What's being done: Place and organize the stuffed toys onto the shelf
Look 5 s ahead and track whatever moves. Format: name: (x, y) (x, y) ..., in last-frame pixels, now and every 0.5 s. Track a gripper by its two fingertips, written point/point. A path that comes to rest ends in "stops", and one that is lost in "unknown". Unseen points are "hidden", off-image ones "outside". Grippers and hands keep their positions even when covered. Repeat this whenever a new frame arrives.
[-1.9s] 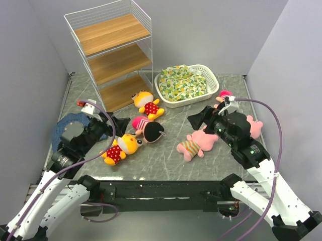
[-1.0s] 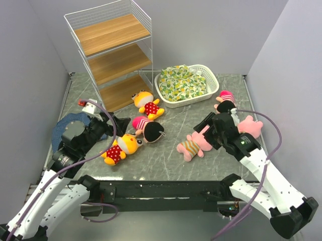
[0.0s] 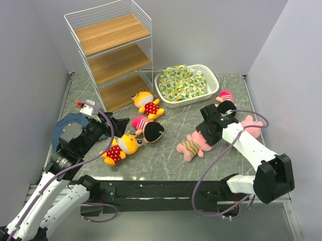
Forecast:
pink plush in striped shirt: (198, 143) (197, 142) (178, 122) (169, 111) (170, 108) (171, 107) (170, 104) (143, 64) (119, 40) (108, 30) (94, 28)
robot's left gripper: (113, 113)/(129, 118) (113, 113)/(129, 118) (126, 118)/(137, 125) (144, 116)/(150, 127) (151, 115)/(155, 127) (162, 114)/(164, 122) (162, 112)/(162, 112) (142, 77)/(142, 77) (122, 56)/(122, 56) (116, 46)/(116, 46) (101, 40)/(104, 42)
robot's right gripper: (200, 132)/(208, 142) (203, 138)/(203, 138) (186, 117)/(186, 117) (178, 107)/(178, 107) (178, 104)/(178, 104) (178, 104)/(178, 104) (181, 101)/(179, 108) (188, 111)/(192, 118) (195, 118)/(202, 122) (196, 119)/(204, 123) (197, 118)/(205, 122)

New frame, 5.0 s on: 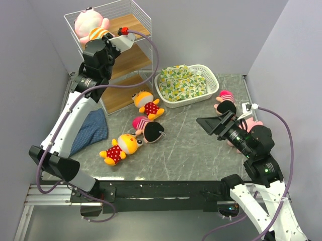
pink plush in striped shirt: (246, 133) (246, 133) (246, 133) (246, 133) (246, 133) (246, 133) (246, 133) (246, 133) (245, 135) (225, 117) (188, 113)
robot's left gripper: (101, 40)/(104, 42) (98, 35)/(104, 40) (92, 32)/(105, 41) (83, 26)/(106, 38) (90, 35)/(110, 43) (127, 91)/(140, 103) (128, 112)/(140, 121) (126, 109)/(138, 118) (125, 109)/(138, 118) (124, 109)/(137, 117) (128, 110)/(140, 120)
robot's right gripper: (197, 118)/(205, 122) (198, 116)/(206, 120) (198, 116)/(207, 120) (199, 116)/(207, 120) (199, 118)/(208, 123) (212, 131)/(222, 146) (231, 141)/(238, 157) (236, 132)/(244, 146) (242, 141)/(242, 141) (235, 127)/(235, 127) (193, 123)/(193, 123)

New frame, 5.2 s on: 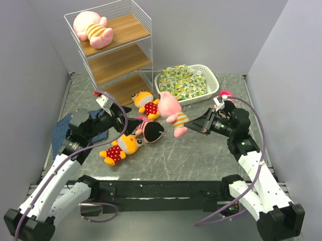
pink plush in striped shirt: (173, 113) (175, 96) (186, 89) (194, 88) (187, 82) (156, 49) (132, 30) (125, 21) (128, 19) (132, 16) (132, 15)
robot's left gripper: (132, 109)/(142, 120) (152, 108)/(158, 123) (180, 103)/(189, 123) (190, 103)/(195, 111) (189, 102)/(189, 102) (160, 65)/(160, 65) (142, 46)/(142, 46) (134, 34)/(134, 34) (139, 31)/(139, 31) (142, 26)/(142, 26) (143, 28)/(144, 28)
robot's right gripper: (185, 124)/(185, 124) (189, 109)/(189, 109) (196, 106)/(196, 106) (198, 109)/(198, 109) (200, 110)/(190, 117) (196, 121)/(190, 126) (196, 127)/(194, 128) (197, 126)/(197, 125) (196, 122)/(196, 122) stops

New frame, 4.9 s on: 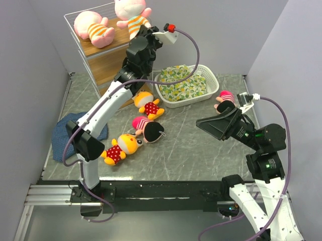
pink plush in striped shirt: (134, 14) (126, 16) (125, 20) stops
black-haired doll in pink clothes: (148, 129) (148, 129) (148, 129) (148, 129) (148, 129) (148, 129) (148, 129) (148, 129) (148, 129) (149, 129) (157, 129)
robot's left gripper: (144, 26)/(144, 27) (137, 26)/(139, 28) (134, 22)/(142, 29) (133, 21)/(141, 28) (130, 13)/(143, 25) (141, 25)/(157, 37) (121, 82)/(136, 90) (112, 124)/(128, 128) (118, 130)/(134, 136) stops
robot's right gripper: (197, 121)/(197, 119) (198, 121)/(198, 118) (198, 122)/(198, 120) (198, 122)/(200, 120) (197, 119)/(200, 118) (196, 122)/(199, 121) (197, 123)/(205, 125) (190, 131)/(197, 142) (165, 127)/(174, 137) (154, 130)/(163, 139) (165, 132)/(165, 132)

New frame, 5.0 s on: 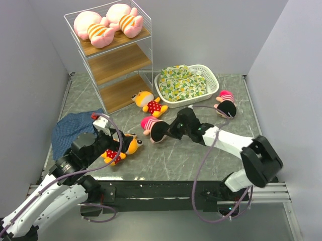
black-haired doll in pink clothes: (155, 129) (181, 137) (189, 143) (169, 143) (153, 141) (171, 143) (194, 148) (177, 140) (165, 137) stops
robot's left gripper: (117, 130)/(133, 136) (117, 130)/(132, 136) (117, 129)/(133, 136) (117, 129)/(132, 136) (116, 129)/(132, 135) (122, 129)/(137, 134) (119, 126)/(134, 132) (117, 125)/(133, 131) (128, 121)/(142, 124) (167, 123)/(181, 127) (177, 133)/(187, 138)
robot's right gripper: (164, 132)/(164, 132) (190, 139)/(190, 139) (197, 146)/(198, 147) (174, 140)/(180, 141) (155, 137)/(161, 138) (168, 139)/(168, 139) (195, 145)/(198, 145) (161, 130)/(168, 131) (173, 125)/(179, 126) (194, 134)/(199, 132) (209, 143)/(211, 140)

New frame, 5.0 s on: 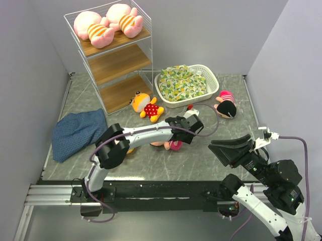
black-haired doll in pink clothes: (165, 137) (164, 138) (162, 128) (151, 91) (139, 62) (136, 60) (134, 57) (131, 54) (128, 51) stops
robot's left gripper: (177, 134)/(187, 138) (176, 142)/(176, 142) (173, 128)/(173, 128) (165, 92)/(165, 92) (153, 72)/(153, 72) (149, 69)/(149, 69) (146, 68)/(146, 68) (143, 61)/(144, 63) (140, 57)/(140, 57) (141, 55)/(141, 56) (140, 49)/(144, 61)
robot's right gripper: (209, 143)/(211, 140) (207, 143)/(210, 140) (211, 144)/(213, 140) (211, 145)/(214, 139) (204, 141)/(211, 135) (201, 137)/(208, 131) (193, 132)/(201, 128) (186, 130)/(196, 125) (184, 128)/(193, 124) stops

